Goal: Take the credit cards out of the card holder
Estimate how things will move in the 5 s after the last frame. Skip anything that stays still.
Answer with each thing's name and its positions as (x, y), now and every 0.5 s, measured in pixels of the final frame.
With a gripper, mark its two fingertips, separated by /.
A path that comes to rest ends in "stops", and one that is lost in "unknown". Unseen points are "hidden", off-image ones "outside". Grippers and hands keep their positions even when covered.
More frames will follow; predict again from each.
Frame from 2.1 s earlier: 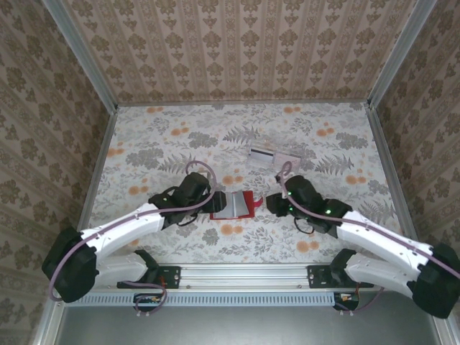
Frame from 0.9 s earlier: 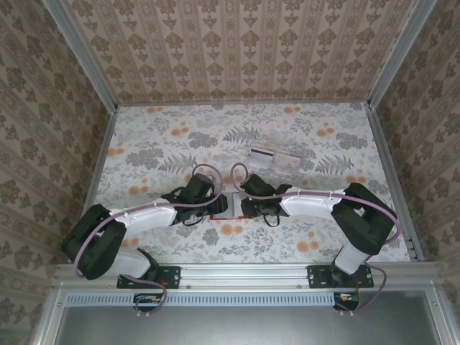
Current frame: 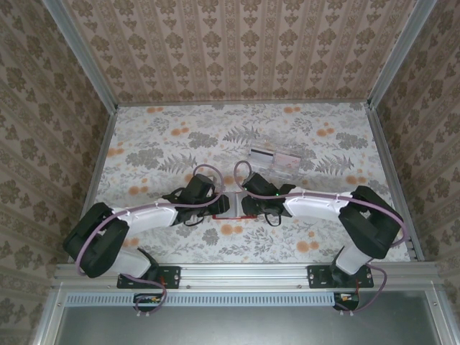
robot's left gripper: (216, 205)/(226, 204) (216, 205)/(226, 204) (216, 205)/(227, 204) (213, 206)/(224, 205) (214, 206)/(225, 205) (213, 206)/(224, 205) (215, 206)/(226, 205) (217, 205)/(228, 205) (218, 203)/(237, 202) (218, 202)/(239, 201) (213, 198)/(233, 196)
robot's right gripper: (247, 206)/(255, 204) (251, 206)/(258, 205) (251, 206)/(256, 205) (251, 206)/(256, 205) (251, 206)/(256, 205) (251, 206)/(256, 205) (251, 206)/(256, 205) (251, 206)/(256, 205) (251, 206)/(256, 205) (251, 205)/(257, 205) (256, 202)/(262, 201)

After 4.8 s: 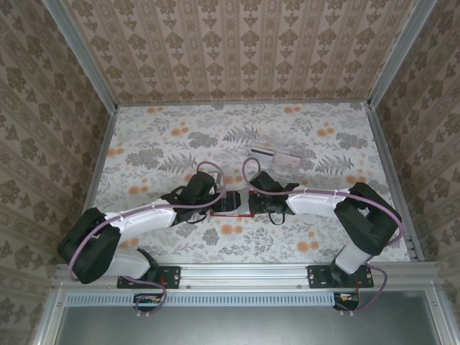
pink credit card: hidden (225, 203) (226, 203) (227, 202) (228, 201) (235, 201) (234, 201) (234, 201) (238, 200) (245, 200) (252, 195)
robot's left gripper: (216, 200)/(237, 199) (214, 199)/(221, 198) (214, 203)/(218, 202) (216, 202)/(219, 201) (216, 202)/(218, 201) (216, 202)/(217, 202) (220, 198)/(224, 198) stops
robot's right gripper: (253, 205)/(258, 204) (250, 195)/(256, 195) (236, 200)/(240, 200) (233, 202)/(237, 203) (235, 201)/(235, 201) (243, 200)/(243, 200) (242, 201)/(242, 201) (242, 201)/(242, 202) (239, 201)/(242, 202) (245, 200)/(246, 200) (256, 197)/(257, 197)

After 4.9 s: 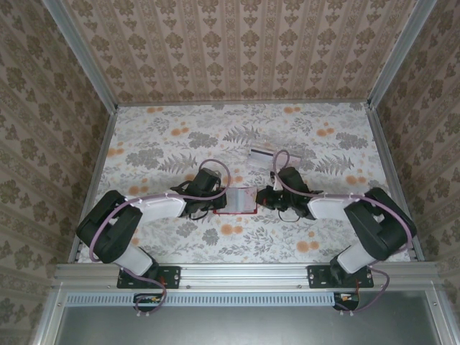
pink credit card: (249, 199) (264, 178) hidden hidden hidden hidden hidden hidden hidden hidden hidden
robot's left gripper: (223, 200)/(223, 200) (218, 194)/(227, 194) (199, 191)/(220, 191) (189, 199)/(208, 200) (186, 201)/(206, 201) stops
robot's right gripper: (255, 199)/(255, 199) (269, 181)/(269, 181) (275, 171)/(275, 171) (284, 164)/(284, 163) (285, 161)/(286, 161) (290, 164)/(291, 163) (288, 162)/(288, 162) (287, 160)/(288, 160) (290, 159)/(291, 159) (288, 163)/(289, 162) (288, 162)/(289, 159)

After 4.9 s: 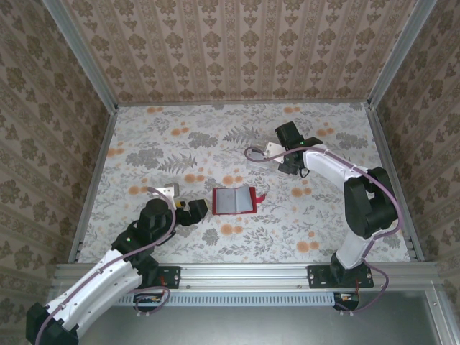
robot's left gripper: (184, 203)/(204, 201) (184, 203)/(204, 201) (184, 204)/(204, 202) (186, 207)/(206, 204) (202, 203)/(216, 200) (209, 200)/(222, 197) (215, 201)/(224, 198) (218, 200)/(227, 198) (218, 199)/(227, 197) (215, 200)/(224, 198) (219, 199)/(229, 197)
robot's right gripper: (288, 163)/(289, 160) (289, 160)/(292, 154) (289, 158)/(293, 151) (288, 156)/(295, 150) (259, 184)/(264, 182) (252, 201)/(259, 199) (251, 202)/(256, 200) stops

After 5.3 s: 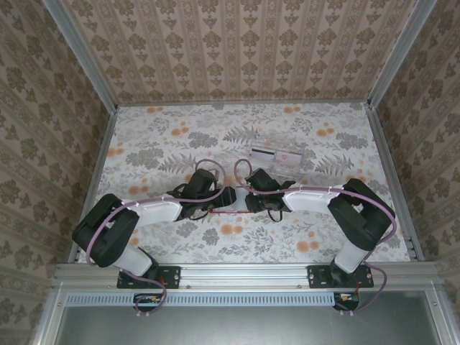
red card holder: (231, 200) (231, 199) (231, 199) (231, 199) (232, 199) (232, 199) (233, 197) (234, 196) (235, 194) stops
pink credit card: hidden hidden hidden (224, 198) (225, 198) (225, 198) (226, 197) (227, 197) (228, 196) (230, 194) (232, 193)
robot's left gripper: (219, 199)/(233, 196) (219, 198)/(238, 194) (213, 193)/(225, 191) (215, 198)/(219, 197) stops
robot's right gripper: (249, 203)/(255, 202) (249, 202)/(256, 200) (246, 191)/(252, 190) (234, 194)/(238, 194) (232, 197)/(236, 197) (230, 197)/(233, 198) (234, 195)/(234, 195) (237, 194)/(237, 194) (234, 191)/(234, 191) (239, 190)/(239, 190) (240, 186)/(240, 186)

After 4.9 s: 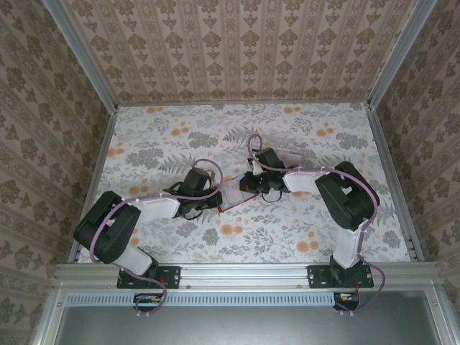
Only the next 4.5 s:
robot's right gripper: (240, 188)/(240, 188) (239, 184)/(240, 184) (249, 195)/(253, 195) (246, 199)/(249, 199) (236, 192)/(239, 192) (234, 196)/(237, 196) (235, 196)/(235, 196) (241, 192)/(241, 193) (236, 192)/(238, 193) (234, 194)/(237, 195)

